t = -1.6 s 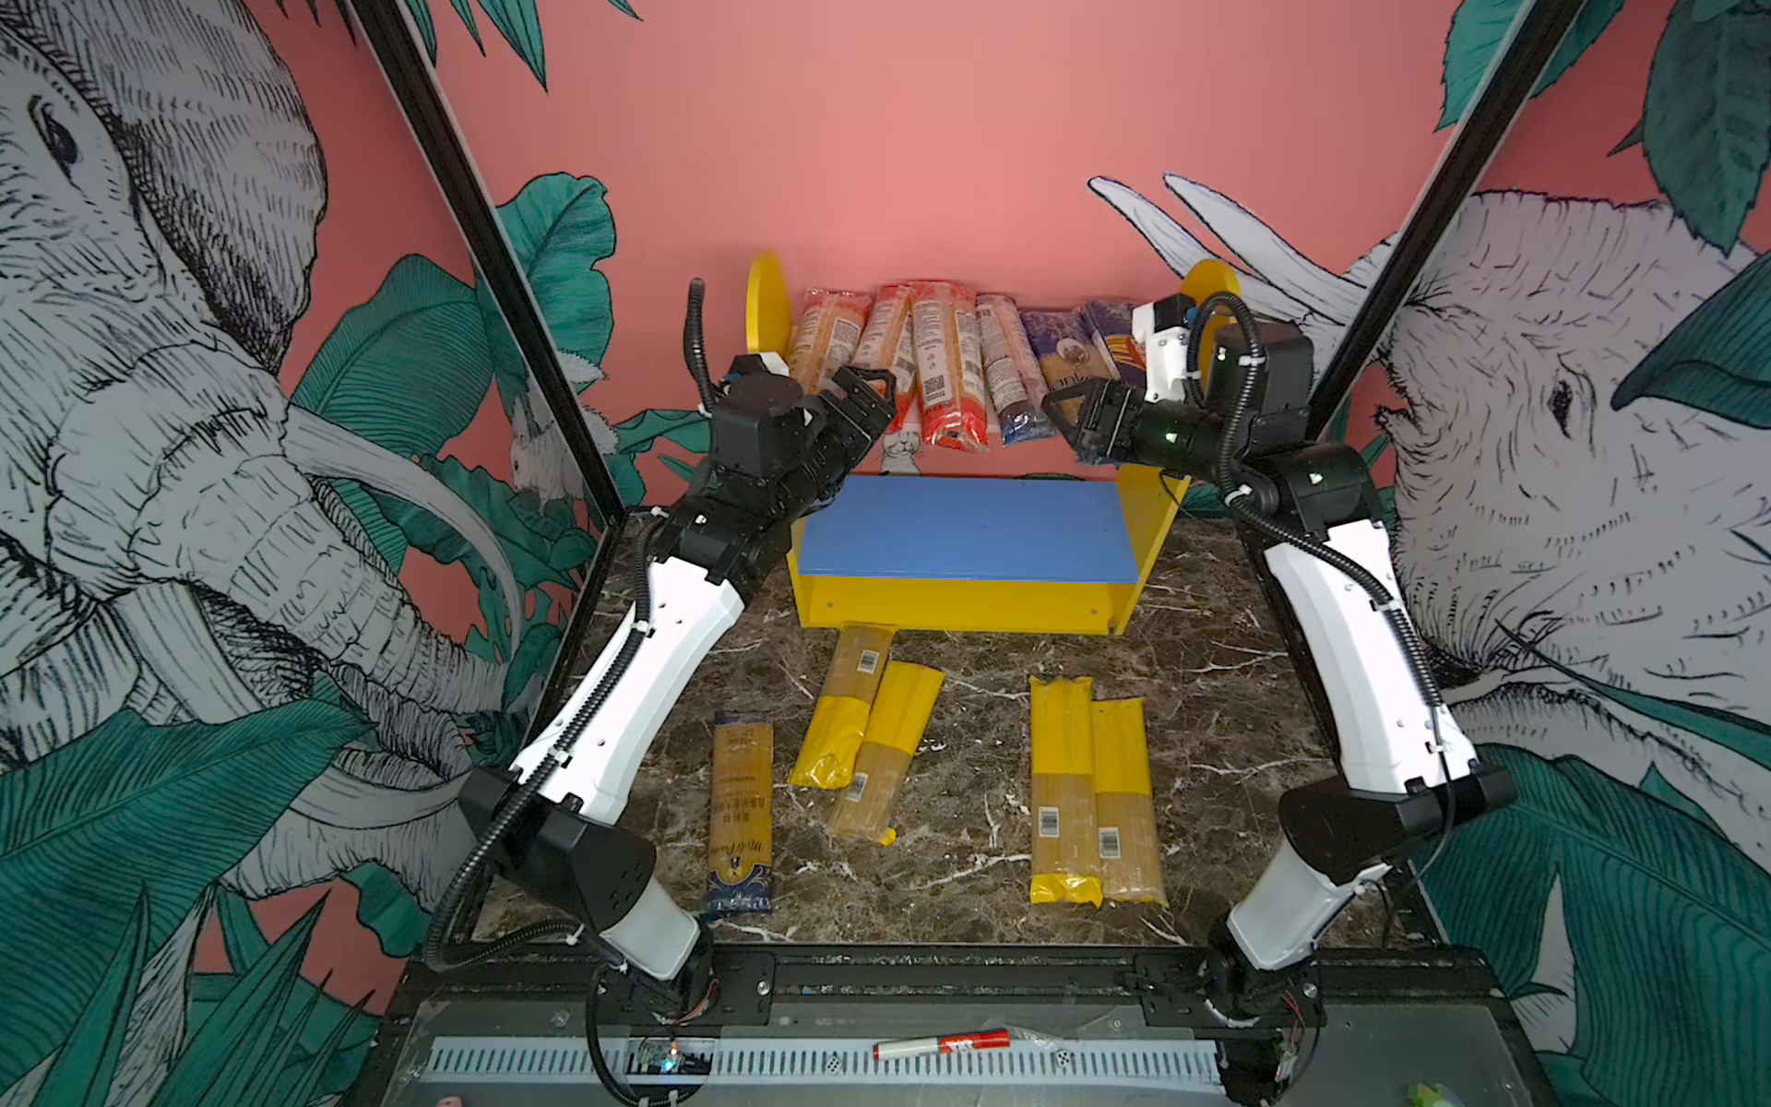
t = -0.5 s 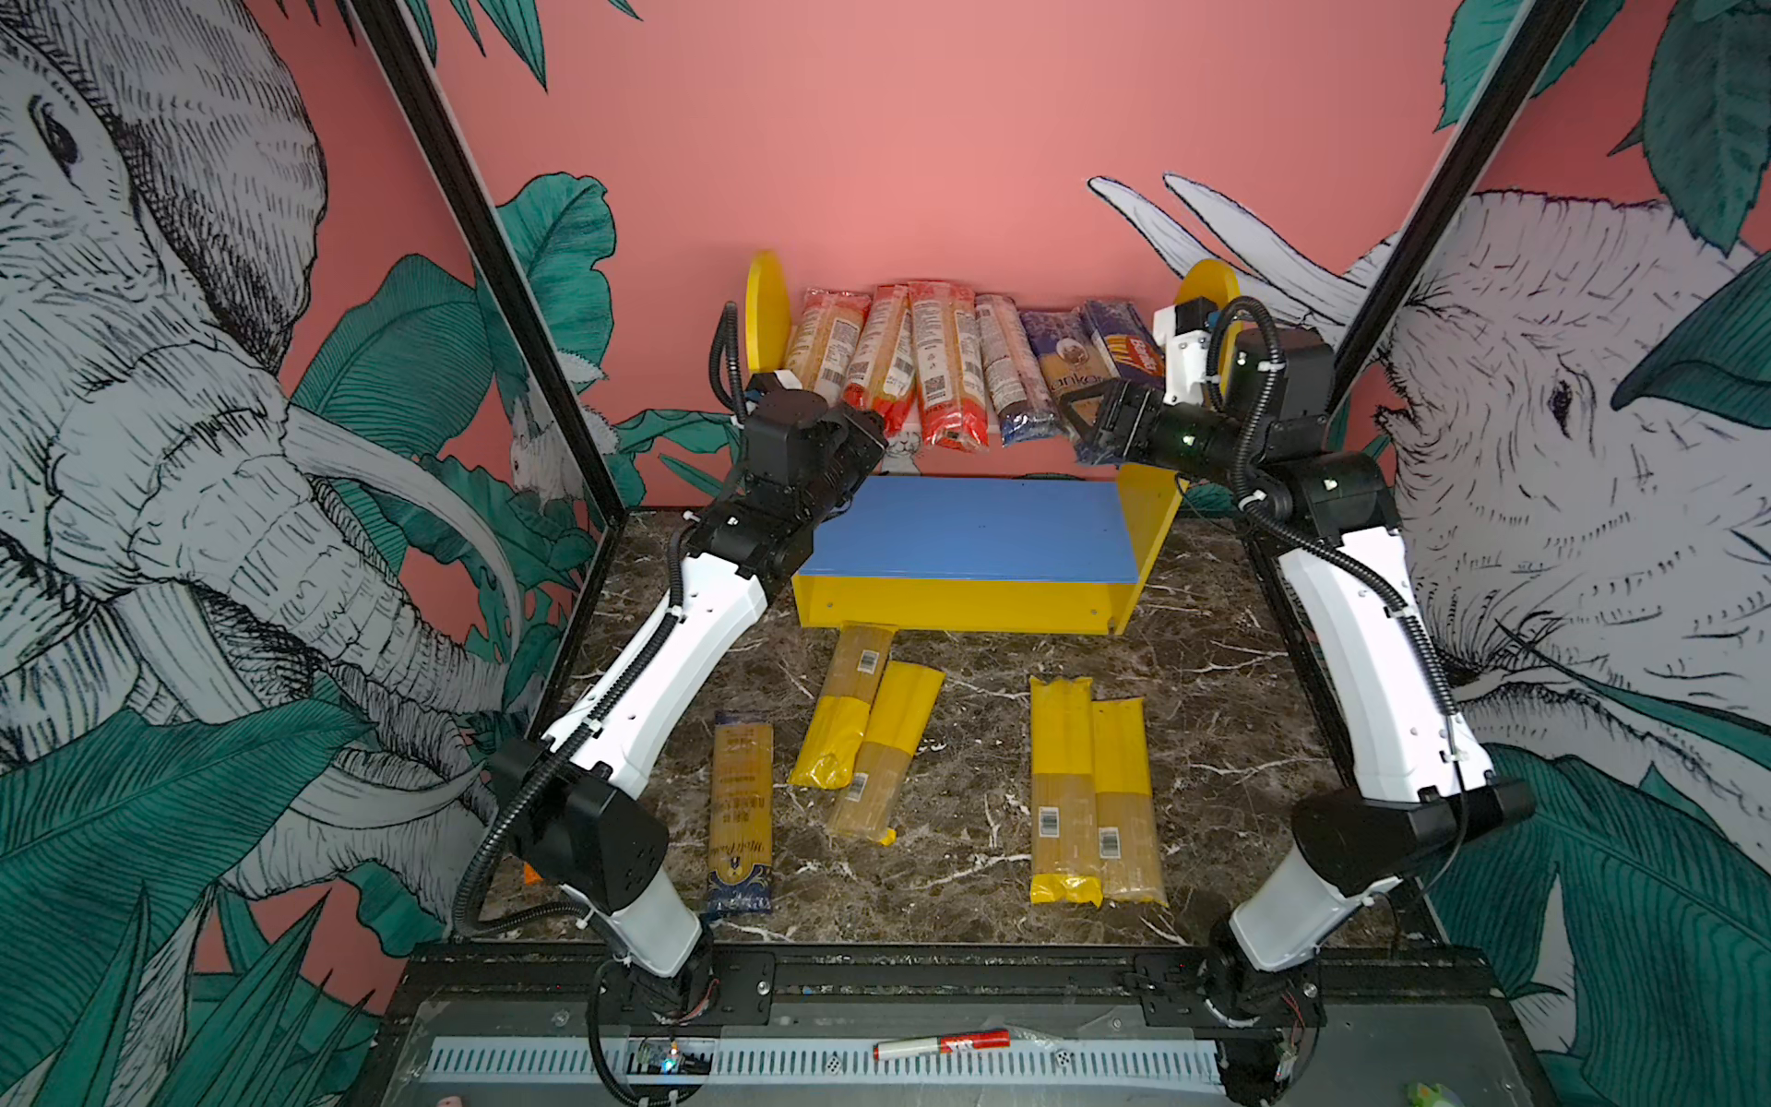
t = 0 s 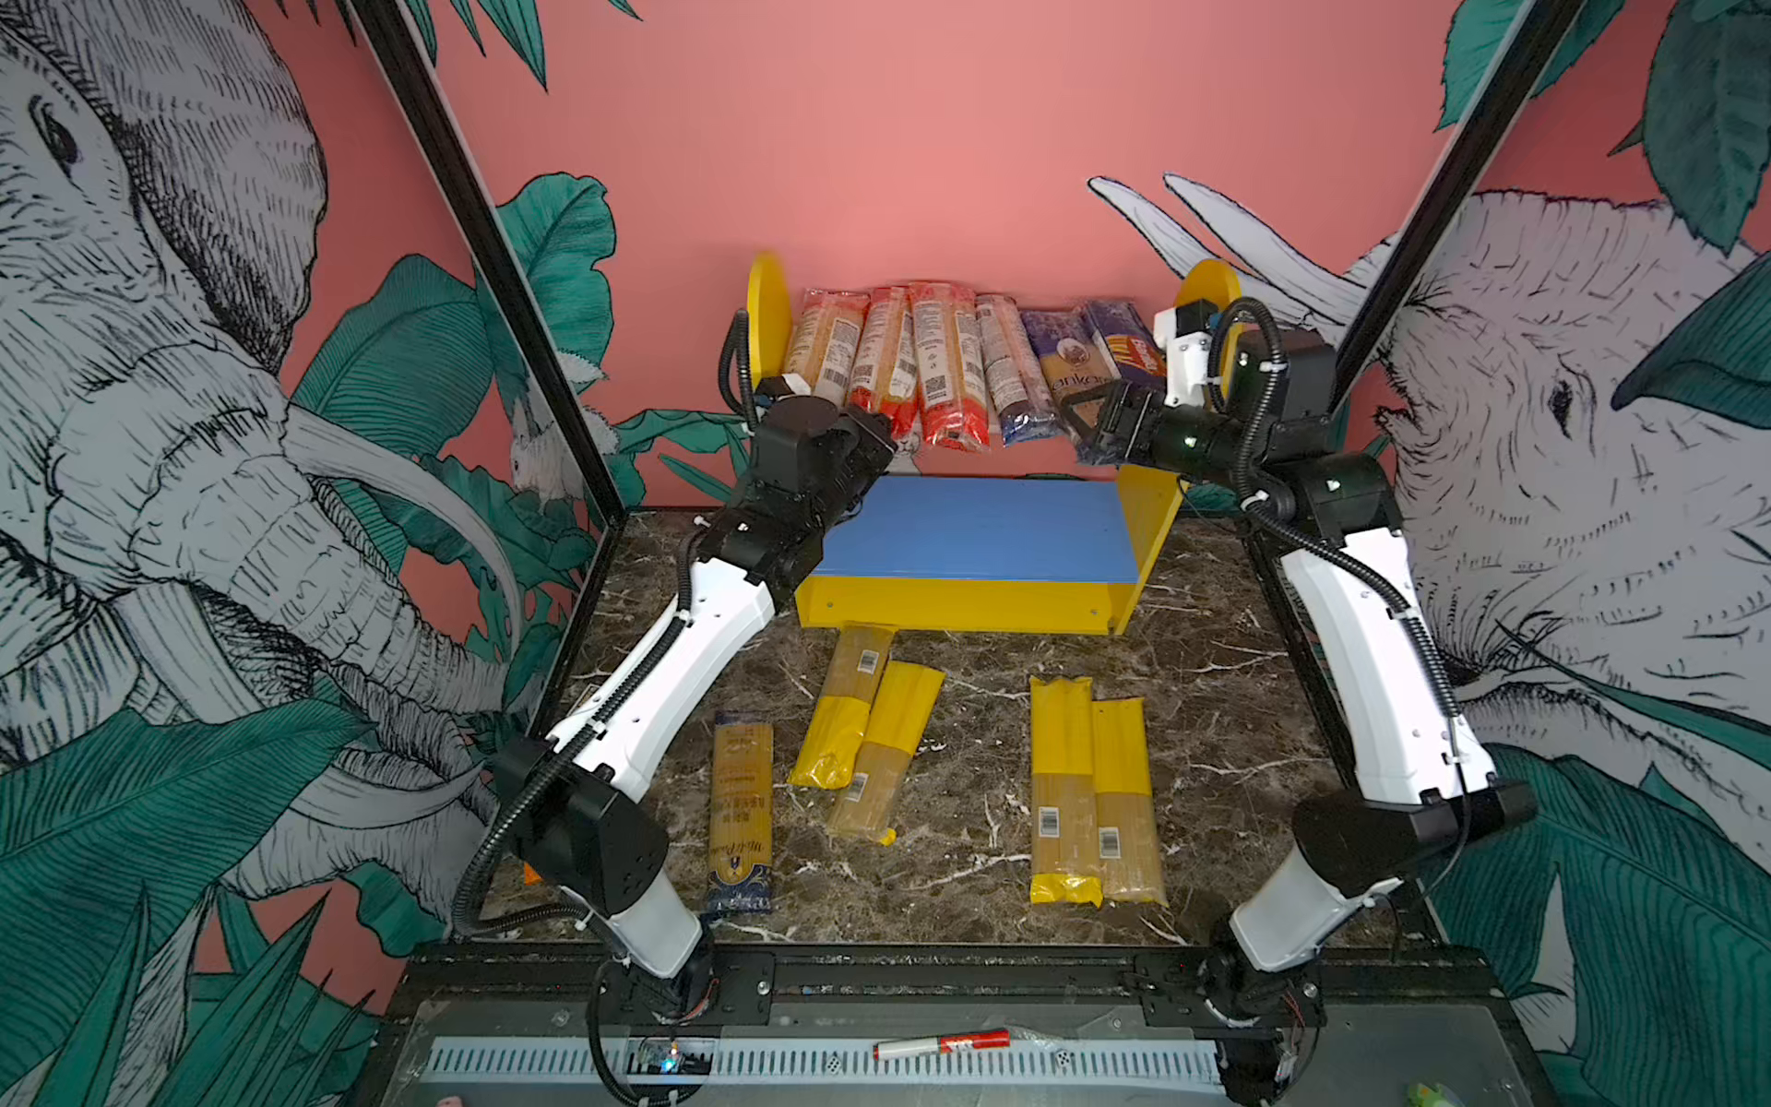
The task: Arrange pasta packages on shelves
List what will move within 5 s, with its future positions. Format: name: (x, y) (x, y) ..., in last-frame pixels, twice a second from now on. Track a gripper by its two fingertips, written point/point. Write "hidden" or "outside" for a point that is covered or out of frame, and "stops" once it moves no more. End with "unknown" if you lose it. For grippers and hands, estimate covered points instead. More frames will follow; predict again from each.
robot's left gripper: (888, 423)/(890, 420) (911, 421)/(912, 419) (913, 446)/(931, 421) (905, 457)/(940, 420) (860, 449)/(921, 418) (742, 514)/(827, 504) (732, 548)/(817, 539) (751, 620)/(829, 616) (778, 615)/(852, 618) (794, 603)/(866, 610) (803, 601)/(874, 611)
robot's right gripper: (1062, 404)/(1105, 415) (1066, 410)/(1109, 422) (1065, 409)/(1108, 421) (1058, 403)/(1113, 417) (1100, 428)/(1169, 434) (1074, 594)/(1148, 591) (1048, 643)/(1120, 642) (1040, 716)/(1116, 715) (1023, 715)/(1097, 715) (1023, 732)/(1096, 734) (1026, 804)/(1101, 805)

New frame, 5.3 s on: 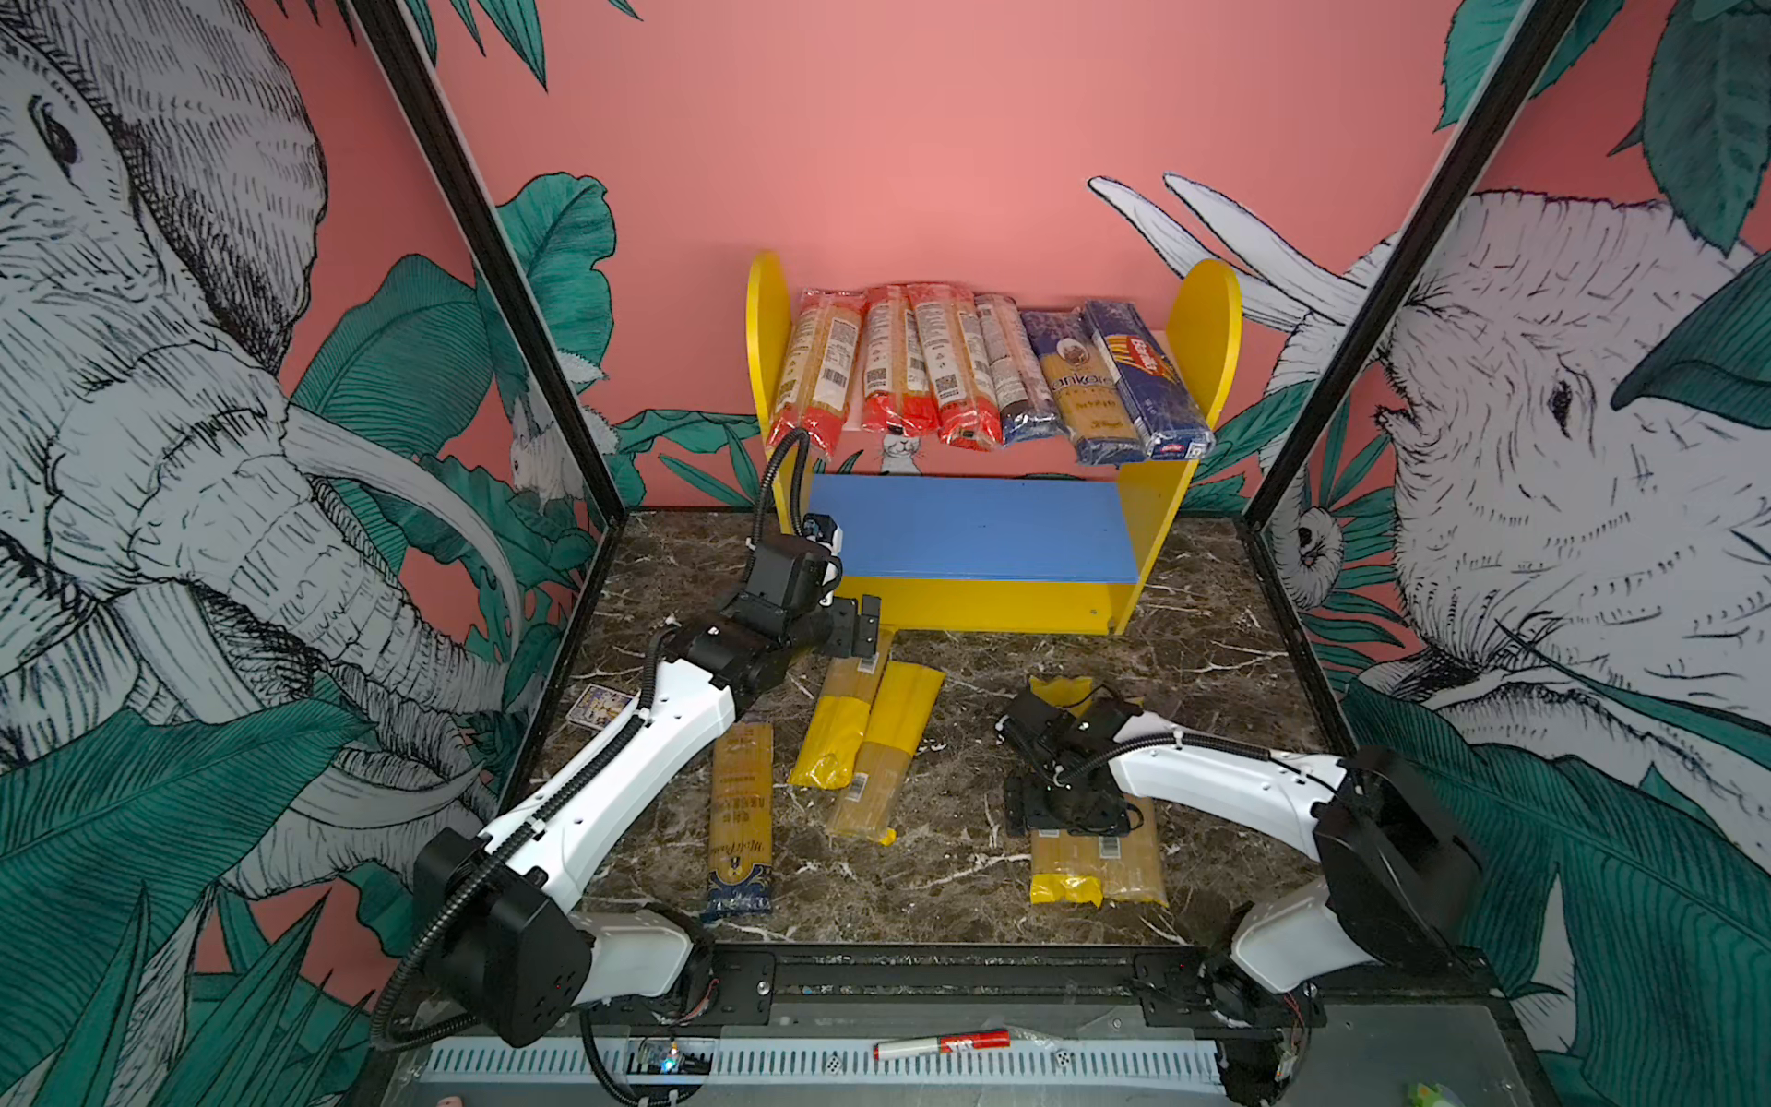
yellow spaghetti pack: (1063, 792) (1063, 792) (1057, 792) (1049, 785) (1047, 774) (1043, 750) (1049, 703) (1063, 626) (1069, 577) (1070, 548) (1071, 518)
robot's left gripper: (805, 600)/(876, 612) (803, 604)/(874, 616) (804, 604)/(875, 617) (804, 605)/(875, 617) (803, 605)/(874, 617) (803, 599)/(874, 611) (814, 603)/(883, 615) (830, 605)/(897, 615) (828, 601)/(895, 611) (833, 586)/(900, 597) (840, 581)/(905, 592)
robot's right gripper: (1019, 826)/(1094, 826) (1022, 841)/(1097, 842) (1023, 847)/(1084, 850) (1032, 844)/(1059, 846) (1037, 835)/(1062, 836) (1039, 798)/(1058, 800) (1038, 762)/(1056, 763) (1055, 676)/(1073, 677) (1057, 607)/(1073, 608) (1061, 557)/(1076, 558) (1070, 550)/(1085, 552)

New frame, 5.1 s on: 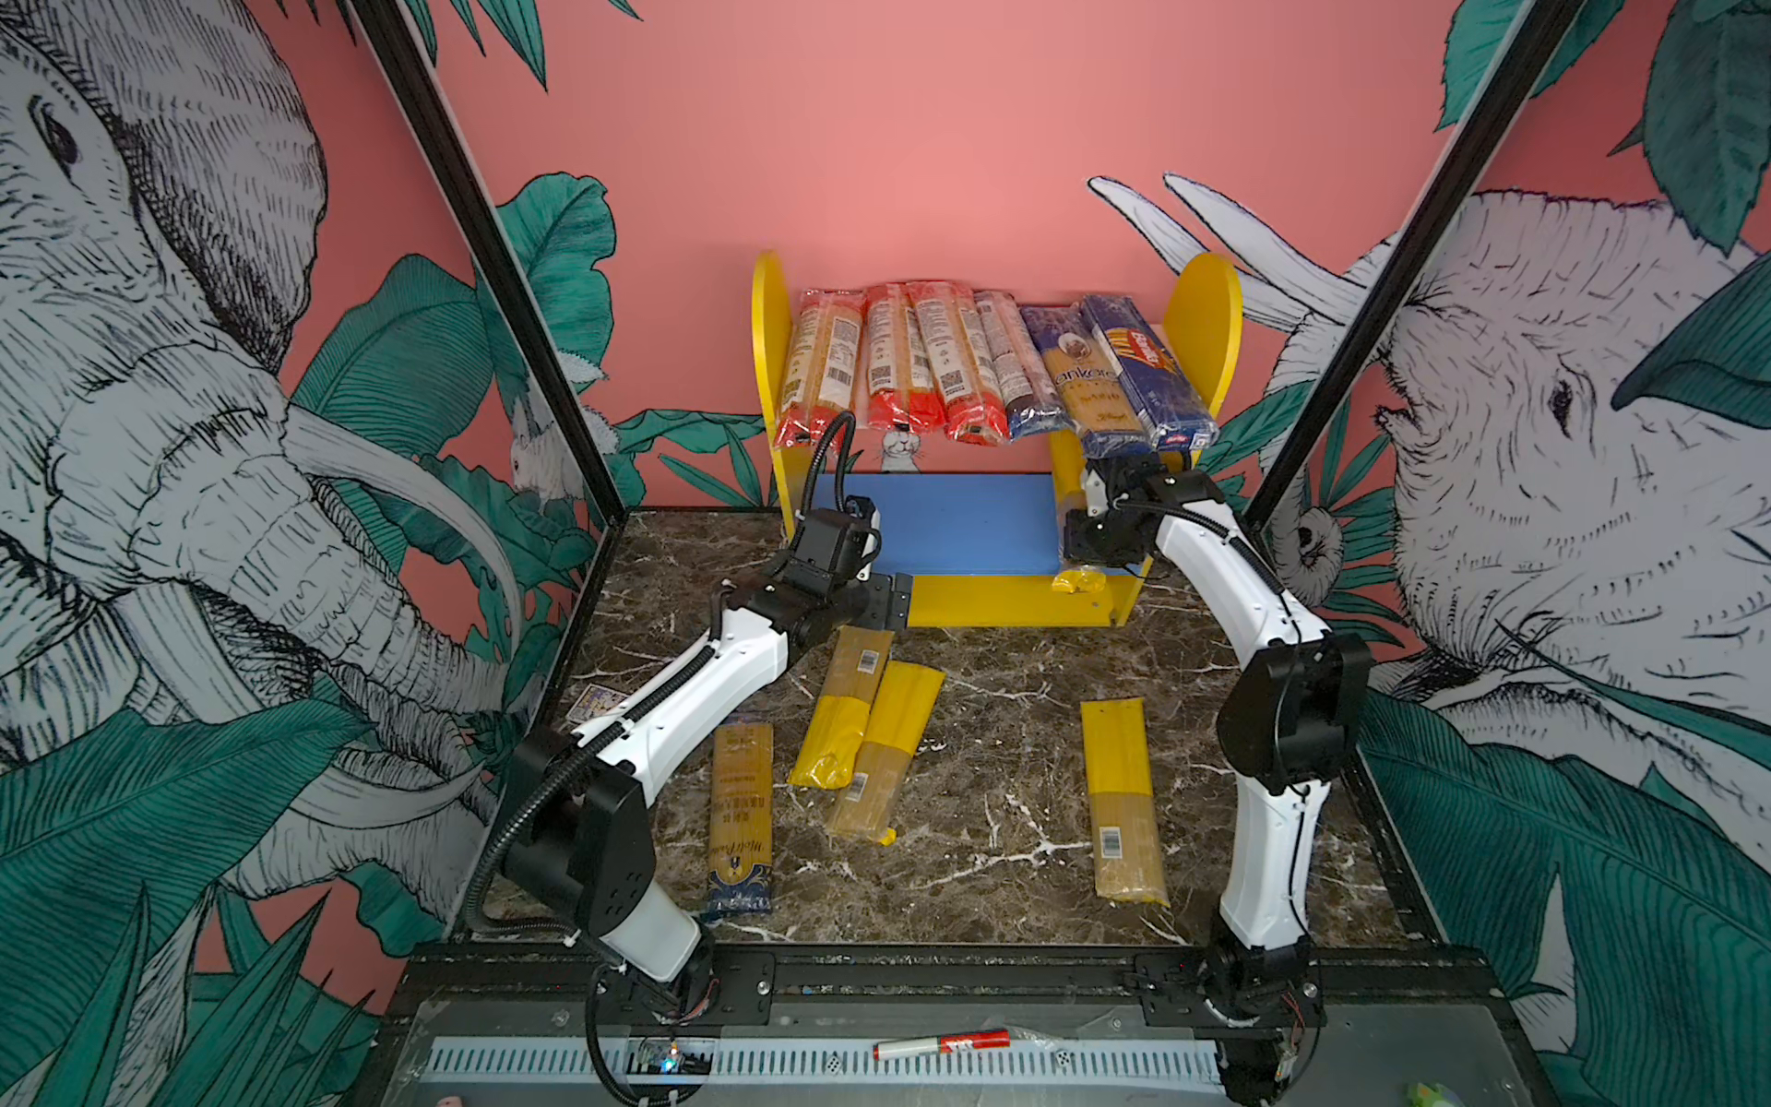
yellow spaghetti pack: (1124, 800) (1124, 800) (1124, 800) (1124, 800) (1124, 800) (1122, 799) (1116, 797) (1110, 795) (1104, 791) (1090, 778) (1050, 723)
robot's left gripper: (839, 581)/(905, 592) (839, 583)/(904, 595) (825, 590)/(893, 601) (833, 597)/(899, 612) (846, 616)/(912, 633) (842, 622)/(908, 640) (835, 620)/(903, 638) (835, 621)/(902, 640) (836, 620)/(903, 639) (842, 616)/(908, 638) (871, 620)/(931, 647)
robot's right gripper: (1067, 550)/(1087, 552) (1067, 551)/(1111, 555) (1071, 567)/(1126, 575) (1080, 605)/(1140, 613) (1088, 729)/(1155, 738) (1089, 819)/(1160, 829) (1088, 842)/(1165, 851) (1071, 834)/(1145, 844) (1089, 833)/(1113, 837) (1074, 821)/(1100, 825) (1040, 771)/(1064, 774)

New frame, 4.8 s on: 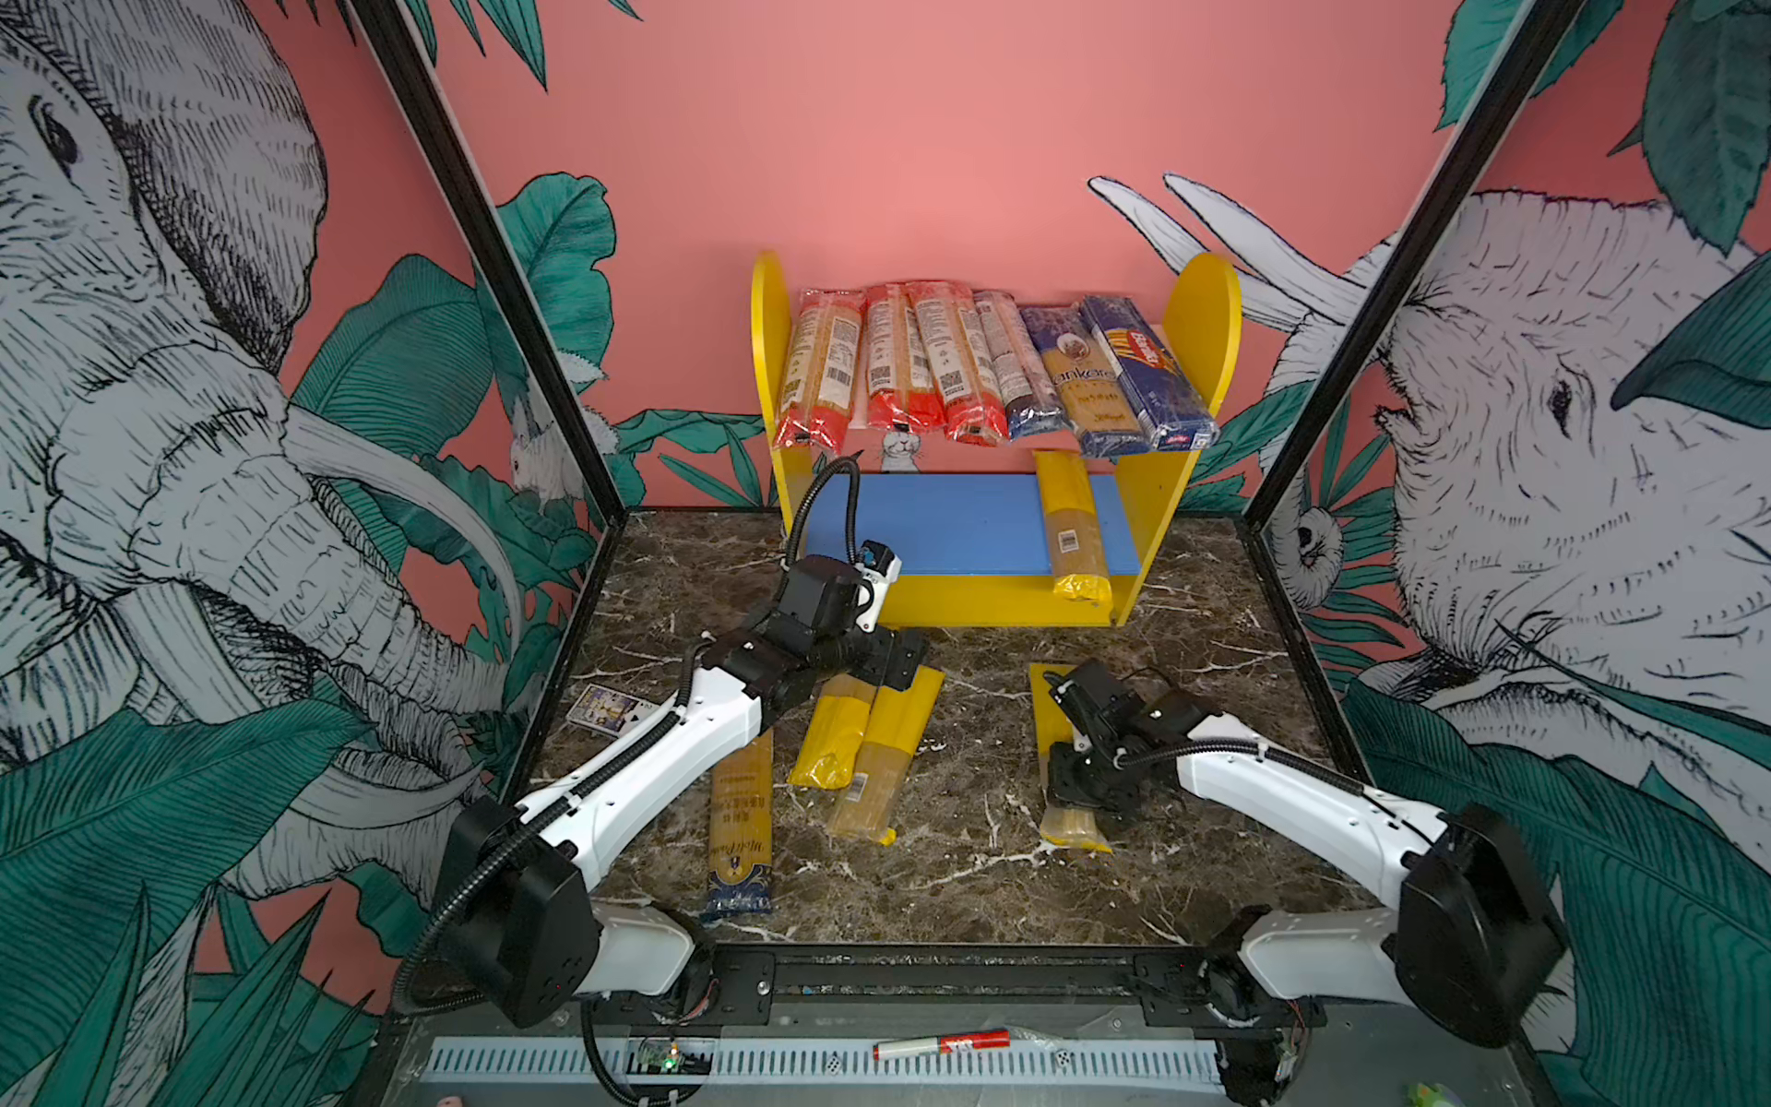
yellow spaghetti pack: (1065, 756) (1027, 675) (1013, 578) (1002, 519) (1022, 515) stops
robot's left gripper: (866, 621)/(927, 647) (865, 616)/(926, 645) (871, 604)/(930, 638) (883, 580)/(942, 615) (874, 570)/(936, 603) (853, 578)/(918, 610) (826, 603)/(896, 631) (803, 653)/(873, 674) (796, 709)/(865, 722) (795, 751)/(862, 760) (794, 766)/(859, 776)
robot's right gripper: (1052, 795)/(1076, 799) (1013, 720)/(1037, 721) (999, 620)/(1021, 621) (991, 554)/(1012, 555) (1015, 552)/(1036, 554) (1009, 544)/(1055, 548) (1003, 544)/(1062, 551) (1002, 561)/(1063, 569) (964, 641)/(1024, 648) (938, 669)/(996, 677) (924, 641)/(981, 646)

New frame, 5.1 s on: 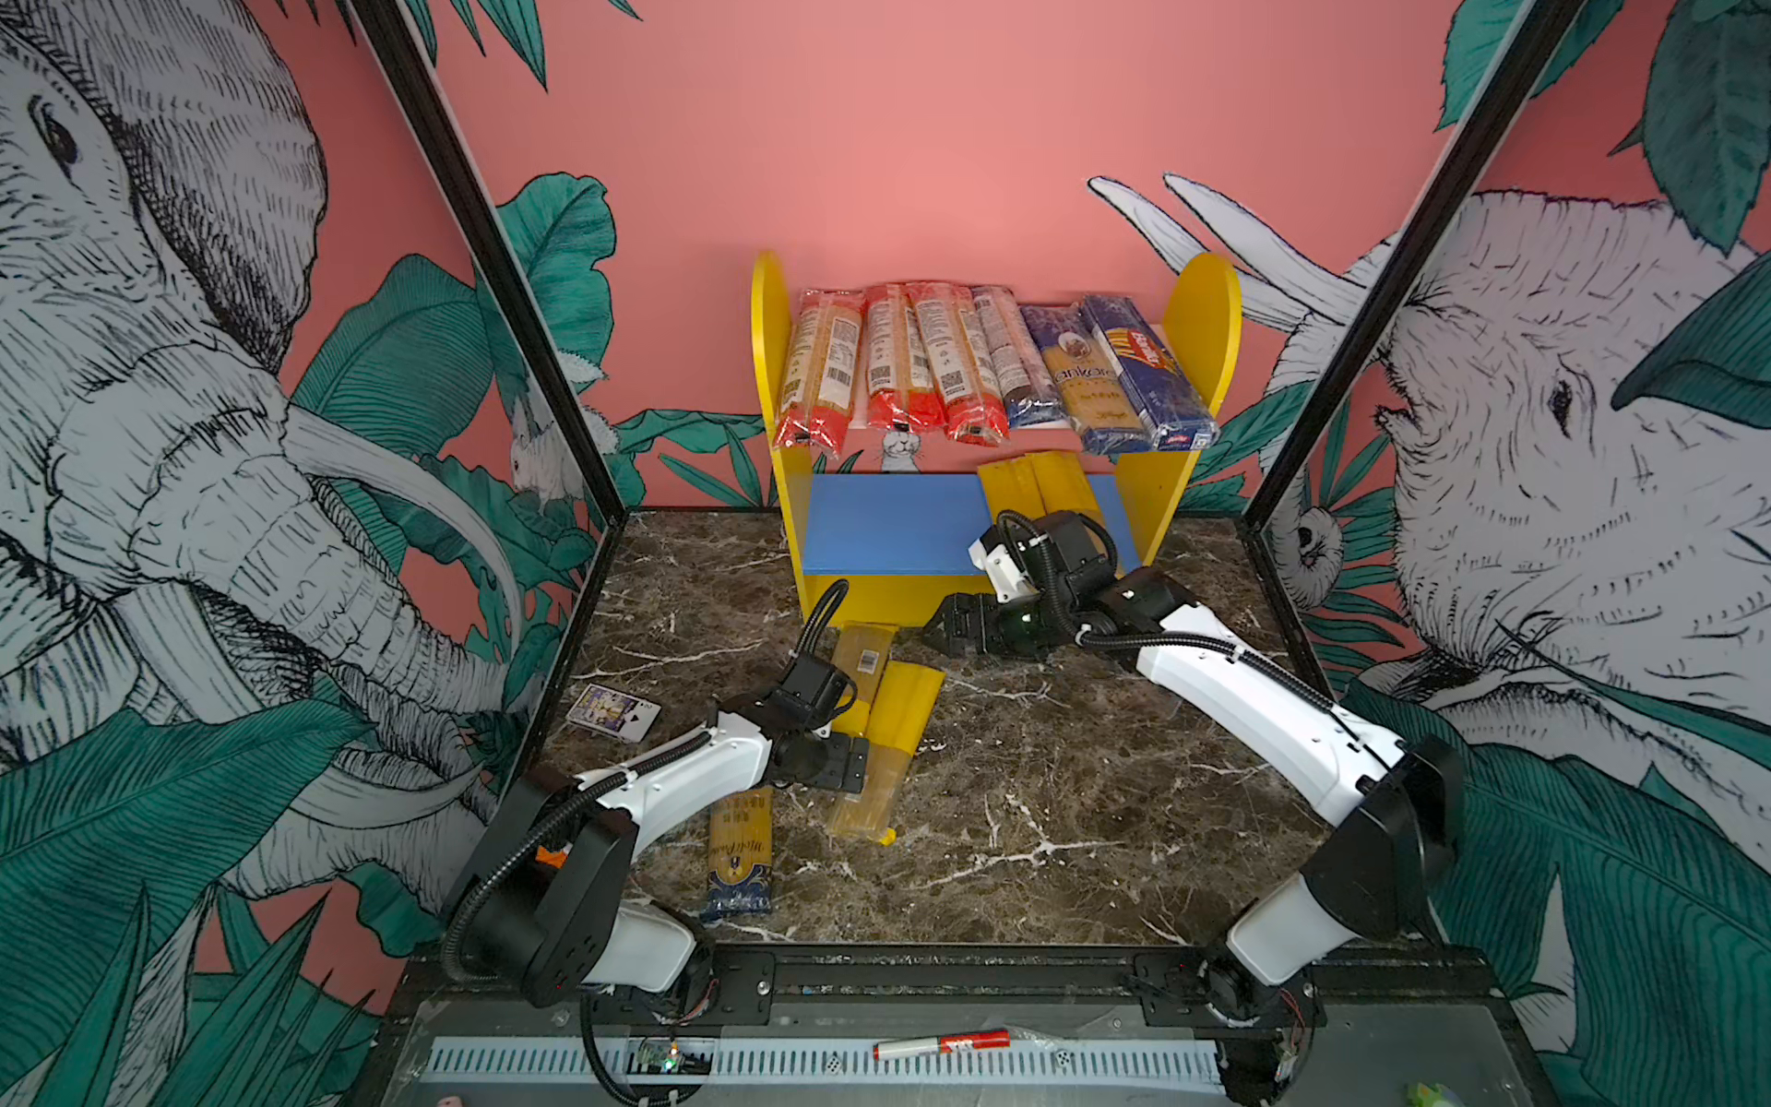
yellow spaghetti pack: (844, 706) (844, 706) (841, 703) (829, 712) (834, 680) (854, 613) (892, 562) (934, 516) (955, 513) (968, 522) (971, 526)
robot's left gripper: (792, 762)/(856, 771) (795, 743)/(856, 751) (816, 744)/(844, 746) (814, 756)/(831, 757) (814, 715)/(832, 715) (839, 653)/(856, 652) (884, 601)/(900, 598) (927, 553)/(942, 550) (950, 547)/(965, 543) (952, 539)/(987, 527) (945, 550)/(986, 538)
robot's right gripper: (921, 638)/(979, 644) (925, 633)/(984, 639) (941, 629)/(1000, 636) (939, 629)/(994, 637) (941, 616)/(993, 626) (984, 610)/(1035, 622) (1021, 601)/(1073, 614) (1058, 586)/(1112, 601) (1091, 578)/(1145, 597) (1107, 586)/(1161, 606) (1105, 593)/(1158, 615)

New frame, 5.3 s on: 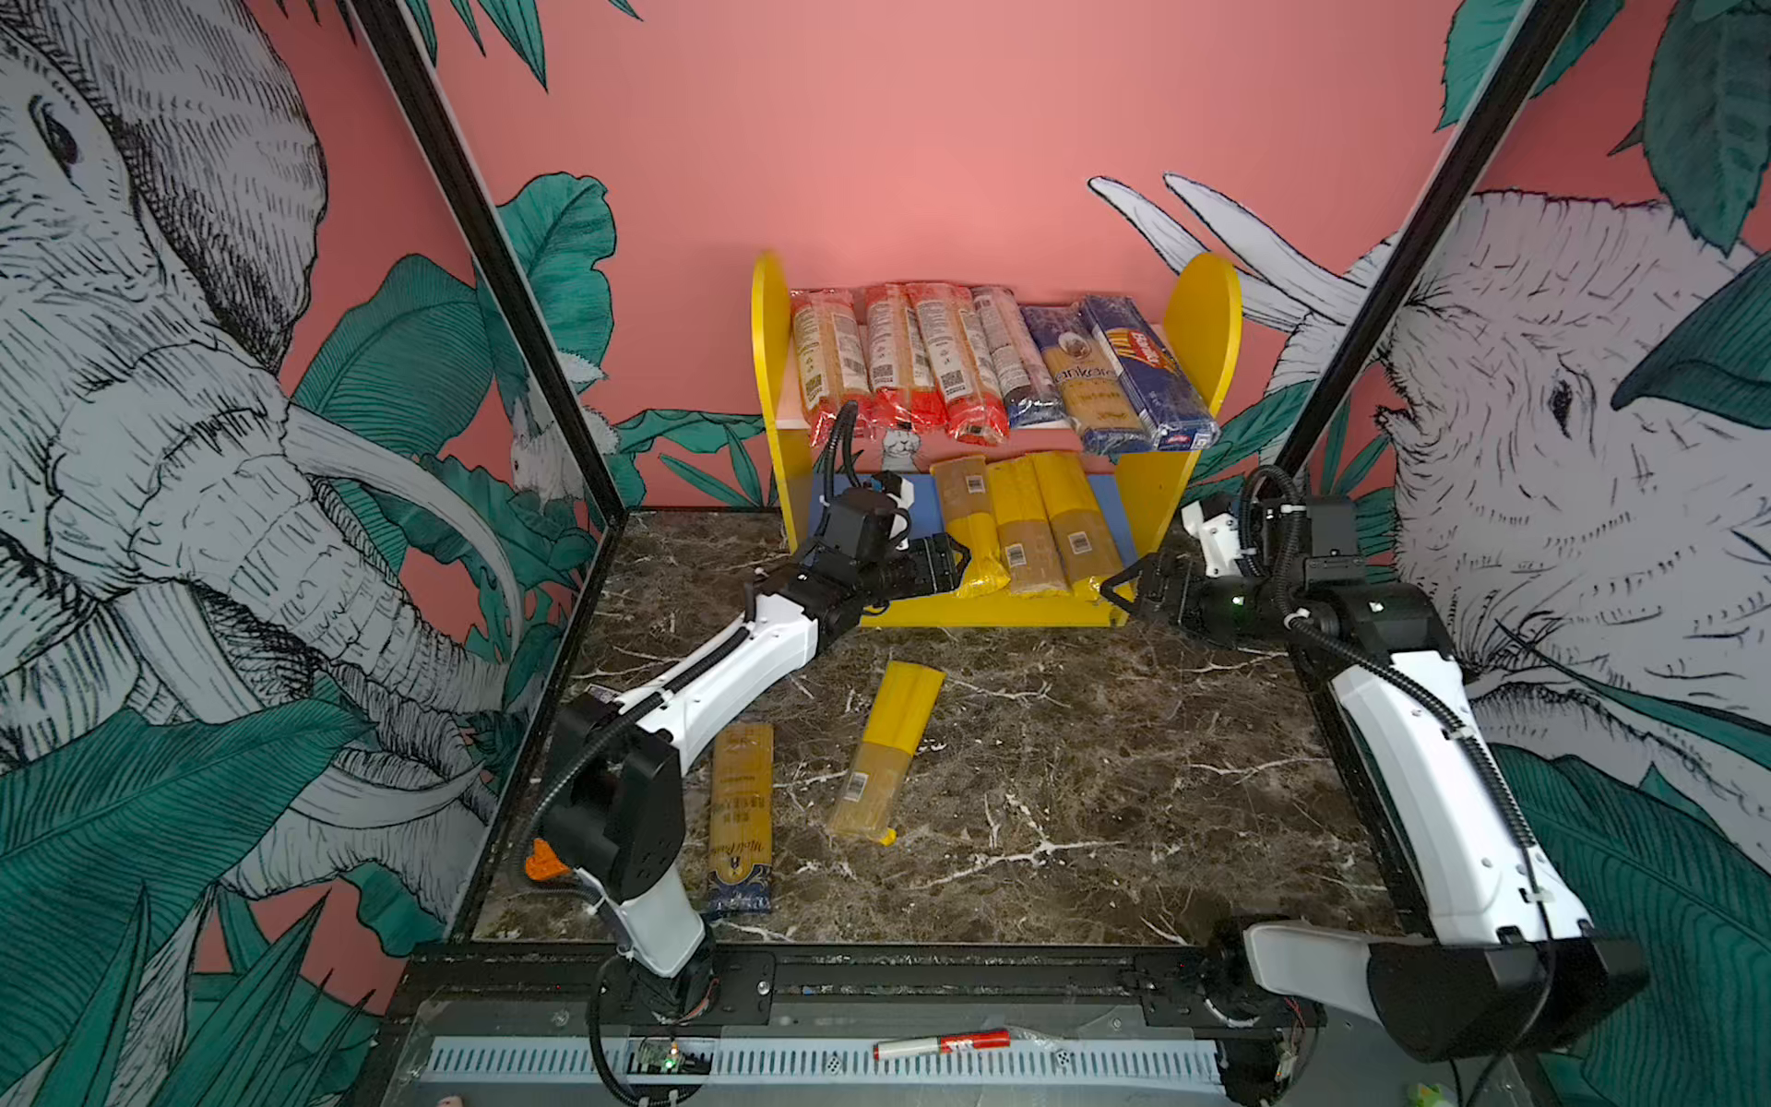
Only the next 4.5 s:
yellow spaghetti pack: (885, 753) (885, 753) (885, 753) (885, 753) (886, 752) (889, 745) (881, 746) (853, 731) (867, 644) (880, 557)
robot's left gripper: (923, 563)/(969, 555) (862, 643)/(918, 646) (827, 691)/(887, 691) (821, 785)/(890, 795) (836, 789)/(902, 803) (851, 795)/(895, 804) (862, 798)/(882, 802) (828, 782)/(849, 784) (843, 695)/(866, 697) (863, 603)/(884, 603)
robot's right gripper: (1101, 590)/(1155, 612) (1063, 613)/(1125, 631) (1036, 610)/(1095, 623) (1040, 619)/(1095, 629) (1043, 639)/(1099, 647) (1020, 687)/(1074, 693) (1018, 684)/(1072, 692) (997, 652)/(1046, 661) (993, 640)/(1038, 646) (1007, 630)/(1053, 638)

